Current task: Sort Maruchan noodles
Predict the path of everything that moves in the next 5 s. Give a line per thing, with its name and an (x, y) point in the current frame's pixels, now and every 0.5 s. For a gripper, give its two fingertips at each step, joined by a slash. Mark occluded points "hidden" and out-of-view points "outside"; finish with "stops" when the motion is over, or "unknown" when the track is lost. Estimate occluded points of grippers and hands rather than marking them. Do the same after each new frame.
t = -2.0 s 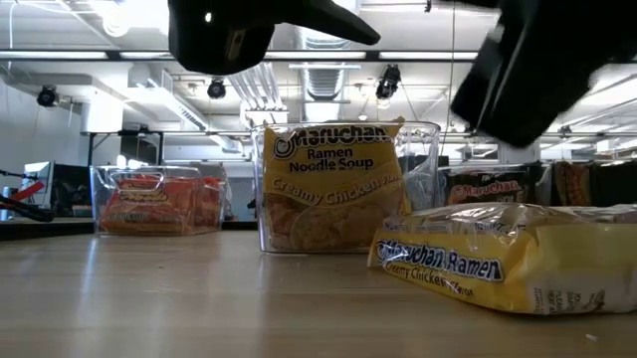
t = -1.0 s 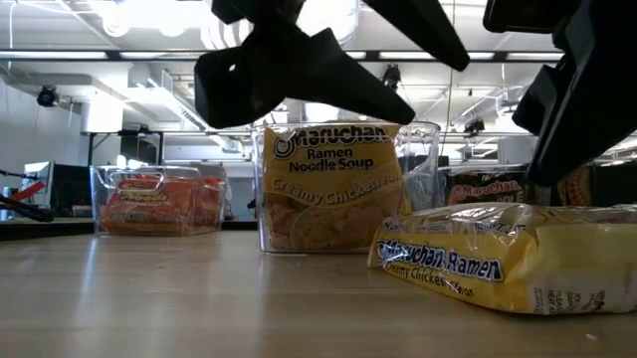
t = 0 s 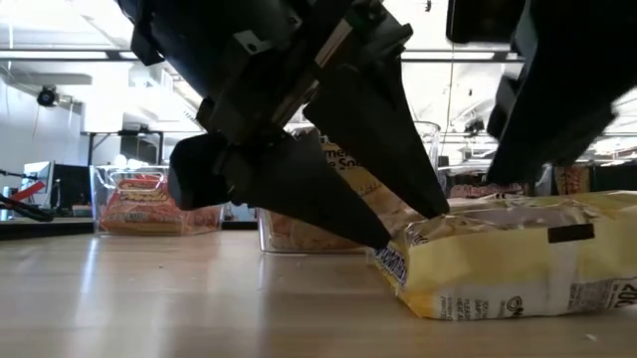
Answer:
yellow Maruchan creamy chicken ramen packet: (523, 256) (525, 252) (508, 227) (451, 167) (452, 167) (452, 171) (456, 175) (464, 178) (475, 179) (486, 181) (528, 160)
clear plastic bin for yellow ramen: (345, 187) (345, 187) (345, 187) (345, 187) (345, 187) (345, 187) (348, 187) (353, 188) (356, 188) stops
yellow Maruchan creamy chicken ramen packet: (334, 187) (334, 187) (334, 187) (334, 187) (334, 187) (334, 187) (337, 187) (342, 187) (345, 187) stops
robot's left gripper: (385, 243)/(432, 219) (374, 264)/(421, 245) (347, 290)/(392, 278) (331, 302)/(374, 294) (334, 301)/(376, 293) (369, 281)/(411, 270) (383, 269)/(423, 258) (402, 257)/(441, 243) (410, 253)/(449, 237) (423, 238)/(465, 216) (418, 208)/(460, 180)
robot's right gripper: (490, 210)/(487, 216) (562, 88)/(559, 107) outside (560, 138)/(575, 191) (417, 112)/(446, 157) (416, 93)/(455, 154) (404, 103)/(446, 161) (413, 135)/(451, 181) (436, 160)/(460, 189) (456, 167)/(469, 186) (507, 140)/(514, 157)

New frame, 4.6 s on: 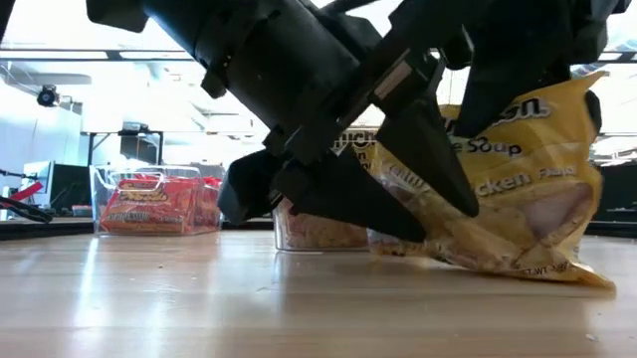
yellow Maruchan creamy chicken ramen packet: (488, 181) (538, 154) (539, 182) (539, 182) (539, 181) (542, 145) (544, 109) (528, 71) (443, 28) (386, 119) (376, 157)
robot's left gripper: (424, 230)/(466, 208) (415, 205)/(458, 178) (403, 214)/(446, 188) (405, 214)/(448, 187) (405, 214)/(449, 187) (404, 215)/(447, 189) (400, 218)/(443, 192) (382, 231)/(425, 207) (344, 214)/(381, 196) (313, 205)/(348, 192) (300, 201)/(335, 186)
robot's right gripper: (462, 164)/(473, 182) (511, 130)/(517, 147) (535, 74)/(537, 97) (552, 82)/(550, 125) (513, 132)/(512, 166) (516, 215)/(511, 224) (522, 211)/(518, 216) (550, 105)/(543, 123) (438, 58)/(439, 69) (369, 114)/(373, 117) (357, 156)/(359, 155)

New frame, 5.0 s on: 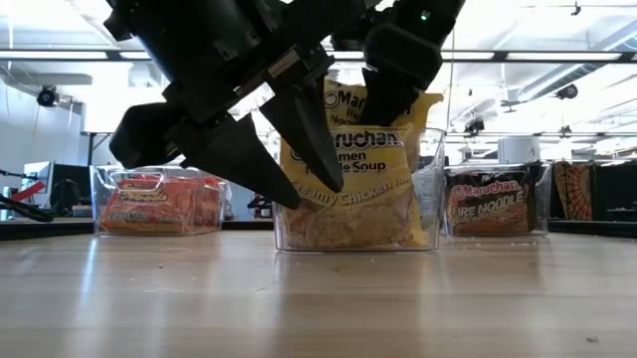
yellow Maruchan creamy chicken ramen packet: (376, 157) (371, 167) (366, 177) (363, 183) (363, 183) (363, 183) (363, 183) (363, 183) (335, 184) (317, 185) (317, 185)
yellow Maruchan creamy chicken ramen packet: hidden hidden hidden hidden hidden hidden hidden (602, 249) (551, 244) (518, 242) (518, 242)
clear plastic bin for yellow ramen: (358, 189) (358, 188) (358, 187) (357, 186) (357, 186) (357, 186) (357, 186) (357, 186) (330, 187) (312, 187) (312, 187)
yellow Maruchan creamy chicken ramen packet: (347, 188) (347, 187) (347, 186) (347, 185) (347, 185) (347, 185) (347, 185) (347, 185) (320, 186) (302, 187) (302, 187)
robot's left gripper: (300, 201)/(335, 186) (298, 200)/(333, 185) (298, 200)/(333, 184) (301, 197)/(336, 180) (316, 184)/(352, 165) (324, 169)/(361, 147) (393, 8)/outside (387, 27)/outside (387, 43)/outside (375, 101)/(420, 54) (393, 92)/(439, 38)
robot's right gripper: (357, 156)/(359, 155) (342, 172)/(345, 172) (338, 148)/(341, 159) (365, 77)/(368, 96) (568, 13)/(539, 55) outside outside outside (521, 239)/(520, 244) (452, 172)/(457, 192) (591, 200)/(535, 205)

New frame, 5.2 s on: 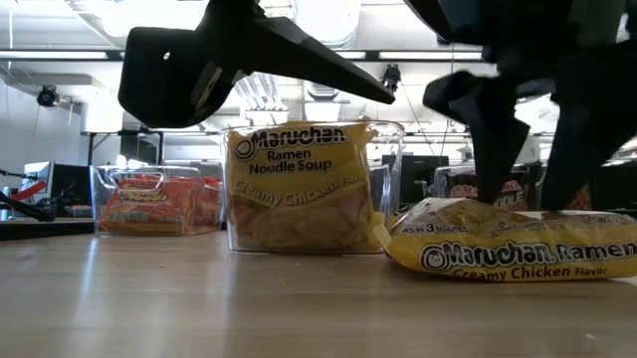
yellow Maruchan creamy chicken ramen packet: (518, 242) (468, 244) (448, 246) (448, 247) (446, 247) (453, 245) (460, 244) (459, 247) (455, 251) (453, 251) (449, 250)
robot's left gripper: (393, 92)/(439, 39) (392, 91)/(436, 39) (398, 132)/(441, 85) (408, 209)/(451, 161) (408, 212)/(446, 174) (366, 243)/(405, 210) (353, 273)/(397, 241) (344, 285)/(388, 255) (328, 305)/(375, 276) (322, 316)/(370, 289) (324, 316)/(372, 289)
robot's right gripper: (538, 224)/(487, 216) (523, 276)/(497, 263) (482, 182)/(473, 197) (577, 209)/(548, 213) outside/(598, 226) outside (545, 143)/(546, 190) (531, 218)/(546, 260) (481, 249)/(499, 286) (454, 234)/(470, 276) (446, 226)/(462, 269)

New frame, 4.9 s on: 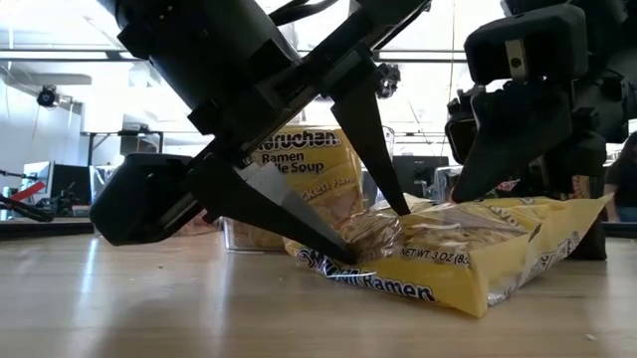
yellow Maruchan creamy chicken ramen packet: (450, 251) (443, 250) (446, 244) (460, 246) (468, 247) (464, 219) (461, 208) (476, 141) (495, 58) (418, 15) (373, 52)
robot's left gripper: (323, 317)/(371, 289) (331, 315)/(380, 288) (346, 276)/(391, 249) (353, 287)/(398, 260) (360, 294)/(406, 267) (383, 281)/(428, 252) (393, 252)/(437, 222) (421, 195)/(466, 162) (435, 109)/(481, 74) (375, 50)/(409, 31) (336, 65)/(361, 59)
robot's right gripper: (447, 227)/(463, 270) (445, 231)/(454, 257) (455, 215)/(463, 238) (465, 211)/(477, 249) (471, 226)/(485, 268) (444, 201)/(452, 230) (442, 186)/(449, 212) (468, 141)/(473, 168) (479, 54)/(479, 83) (426, 9)/(426, 30) (373, 52)/(377, 63)

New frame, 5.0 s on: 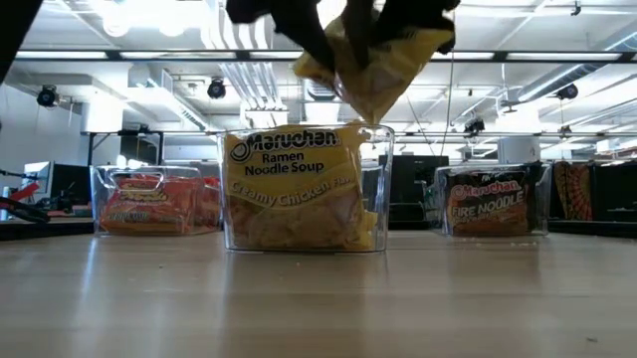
yellow Maruchan creamy chicken ramen packet: (373, 52) (359, 101) (345, 150) (334, 179) (328, 178) (322, 177) stops
robot's left gripper: (336, 65)/(361, 59) (318, 100)/(339, 102) (235, 105)/(255, 103) (225, 117)/(245, 109) (226, 116)/(246, 109) (228, 114)/(246, 107) (217, 109)/(236, 104) (201, 95)/(218, 90) (178, 83)/(192, 75) (218, 32)/(214, 11) (213, 37)/(209, 16)
robot's right gripper: (373, 52)/(377, 63) (351, 117)/(356, 122) (342, 165)/(348, 170) (326, 155)/(332, 163) (318, 173)/(323, 178) (315, 163)/(322, 171) (318, 139)/(323, 153) (323, 105)/(326, 122) (361, 72)/(362, 86) (427, 60)/(426, 77) (469, 71)/(465, 89)

